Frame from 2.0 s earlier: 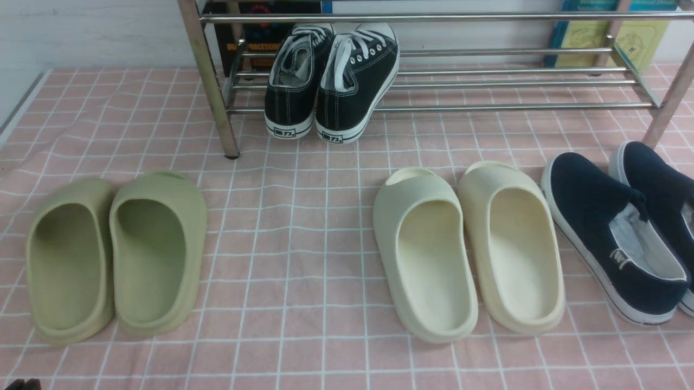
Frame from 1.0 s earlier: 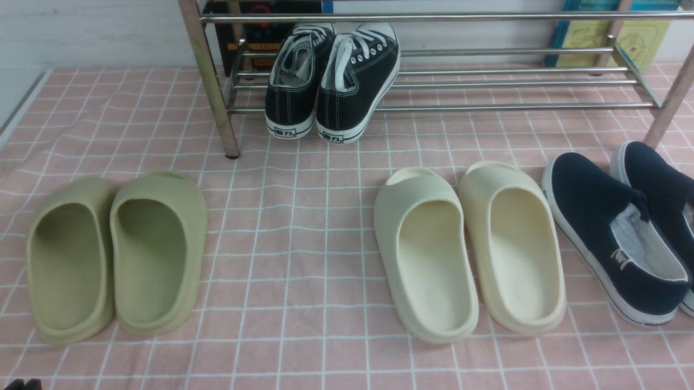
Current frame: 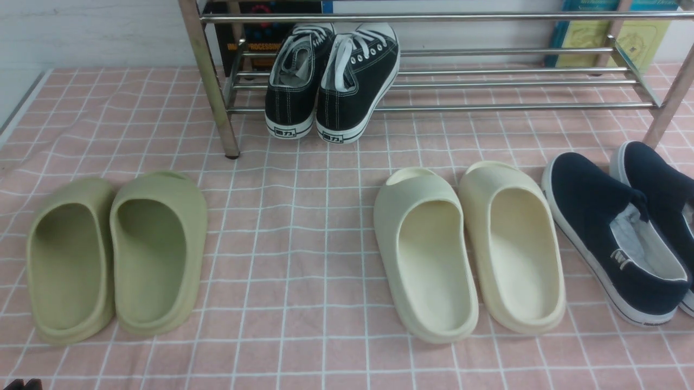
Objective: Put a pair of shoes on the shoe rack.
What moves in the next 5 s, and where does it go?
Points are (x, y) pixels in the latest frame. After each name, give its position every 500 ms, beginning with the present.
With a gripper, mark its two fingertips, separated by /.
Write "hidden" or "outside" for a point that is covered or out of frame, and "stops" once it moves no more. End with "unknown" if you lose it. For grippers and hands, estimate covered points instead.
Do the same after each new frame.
navy slip-on shoe: (614, 237) (614, 237) (614, 237) (614, 237) (615, 238) (624, 165) (601, 107) (552, 84) (528, 80) stops
navy slip-on shoe: (672, 222) (672, 222) (672, 222) (672, 222) (674, 222) (666, 227) (661, 231) stops
right gripper: outside outside outside outside (618, 301)/(640, 282) (626, 229)/(645, 213) (598, 168)/(617, 153) (546, 138)/(563, 123) (520, 113)/(545, 99) (556, 94)/(594, 80) (658, 241)/(676, 224)

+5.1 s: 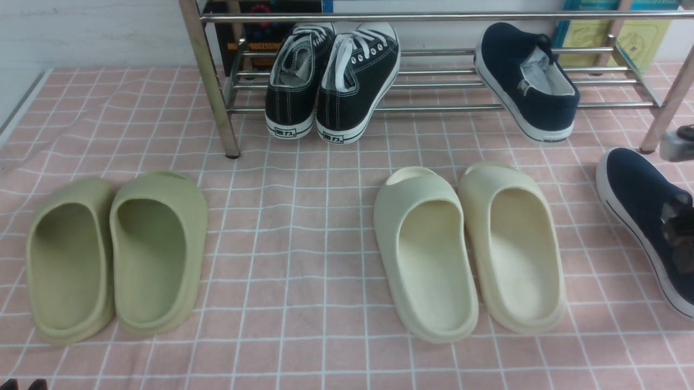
navy slip-on shoe: (661, 231) (661, 207) (653, 145) (624, 91) (592, 70) (586, 76) stops
right gripper: (679, 271)/(693, 252) (668, 265)/(688, 248) (660, 202)/(678, 187) (625, 141)/(642, 127) (585, 113)/(603, 100) (593, 108)/(621, 96) (651, 93)/(683, 80) outside outside outside outside

